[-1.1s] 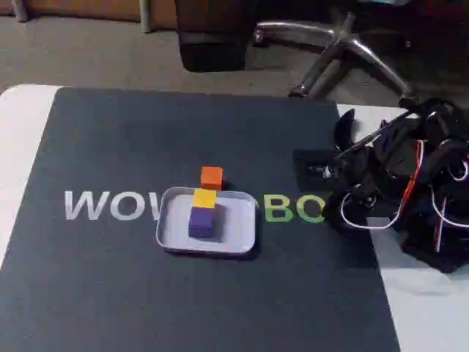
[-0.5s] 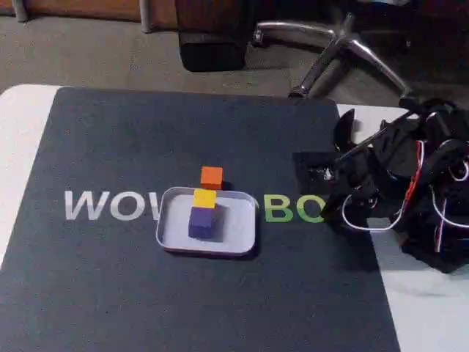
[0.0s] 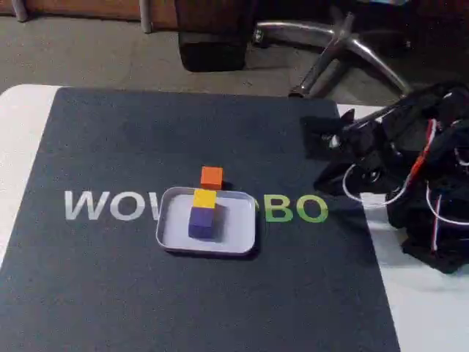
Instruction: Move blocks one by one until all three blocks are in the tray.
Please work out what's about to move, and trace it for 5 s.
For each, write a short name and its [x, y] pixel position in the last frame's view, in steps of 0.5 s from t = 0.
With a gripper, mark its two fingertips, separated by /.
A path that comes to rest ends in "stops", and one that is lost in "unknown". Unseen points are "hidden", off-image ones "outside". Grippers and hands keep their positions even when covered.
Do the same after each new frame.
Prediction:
gripper: [316, 190]/[316, 190] [315, 147]/[315, 147] [254, 106]/[254, 106] [237, 113]/[238, 113] [232, 132]/[232, 132] [225, 146]/[239, 152] [214, 174]/[245, 186] [188, 179]/[224, 198] [185, 173]/[221, 193] [189, 168]/[221, 185] [188, 173]/[213, 186]

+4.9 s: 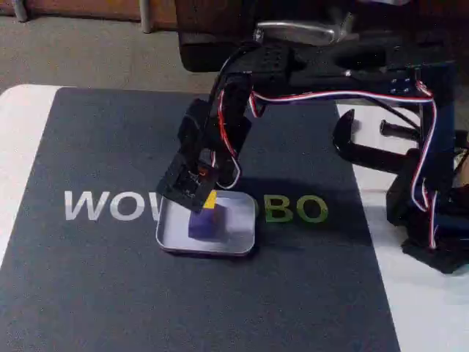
orange cube: [207, 177] [199, 176] [189, 180] [184, 189] [186, 204] [187, 219] [188, 225] stops
yellow cube: [204, 202] [204, 202] [200, 212] [200, 218] [208, 216] [215, 214] stops
purple cube: [202, 222] [202, 222] [204, 232] [206, 239] [206, 241] stops
white tray: [207, 221] [207, 221] [207, 229] [207, 234] stops
gripper: [189, 172]/[215, 186] [186, 175]/[201, 183] [181, 181]/[194, 195] [181, 185]/[193, 200] [166, 198]/[175, 215] [166, 198]/[184, 231] [174, 185]/[190, 219] [239, 164]/[254, 192] [309, 177]/[325, 207] [325, 214]/[337, 233] [336, 254]/[336, 254]

